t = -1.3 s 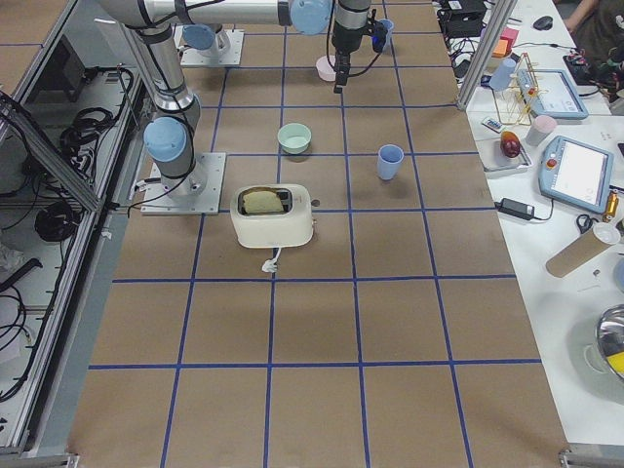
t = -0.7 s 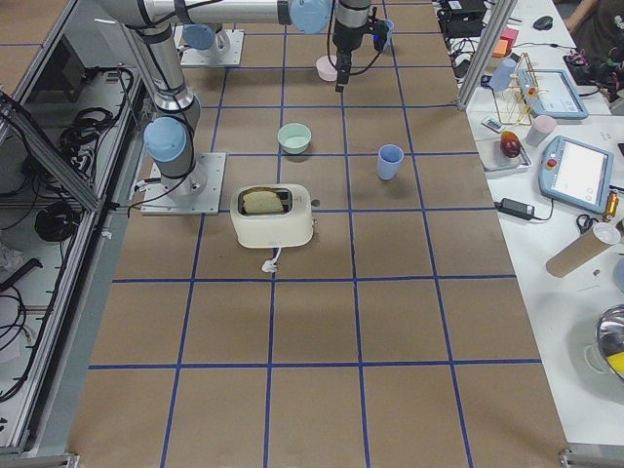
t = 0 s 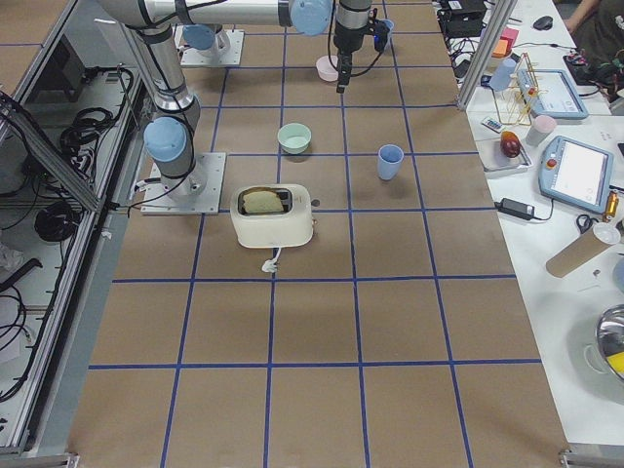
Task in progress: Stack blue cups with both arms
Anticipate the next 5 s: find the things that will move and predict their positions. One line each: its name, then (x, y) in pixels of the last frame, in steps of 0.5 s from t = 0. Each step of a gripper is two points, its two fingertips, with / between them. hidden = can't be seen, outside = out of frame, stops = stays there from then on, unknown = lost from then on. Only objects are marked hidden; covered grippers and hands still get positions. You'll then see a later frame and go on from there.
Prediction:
blue cup: (390, 162) (390, 162) (390, 162) (390, 162) (390, 162) (389, 162) (387, 148) (384, 129) (382, 111) (374, 93) (366, 74)
blue cup: (385, 33) hidden hidden hidden (386, 39) (380, 65) (376, 77) (371, 86) (367, 94) stops
right gripper: (340, 93)/(341, 86) (362, 104)/(362, 97) (392, 133)/(392, 124) (396, 157)/(395, 148) (398, 175)/(396, 166) (392, 178)/(392, 170) (389, 161)/(389, 153) (387, 139)/(387, 131) (384, 117)/(384, 109) (376, 97)/(376, 90) (367, 78)/(367, 71)
left gripper: outside outside outside outside (385, 40)/(385, 34) (380, 67)/(380, 61) (365, 61)/(365, 55) (346, 46)/(347, 40) (328, 31)/(329, 25) outside outside

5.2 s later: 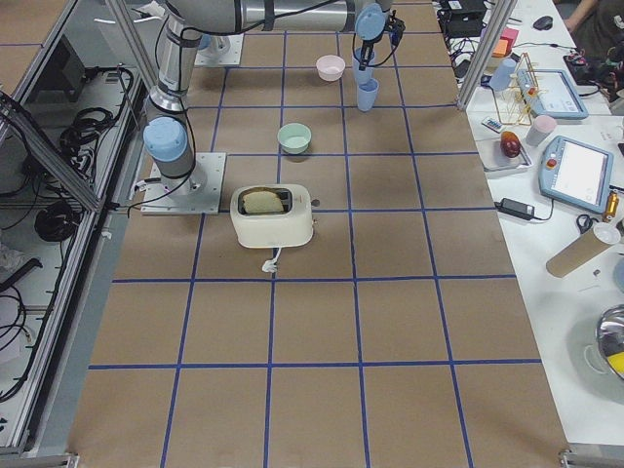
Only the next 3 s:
blue cup: (363, 66) (364, 72) (365, 77) (367, 80) stops
right gripper: (363, 69)/(363, 62) (363, 71)/(363, 64) (364, 73)/(364, 67) (365, 74)/(365, 67) (366, 77)/(366, 70) (365, 82)/(365, 75) (363, 88)/(364, 80)

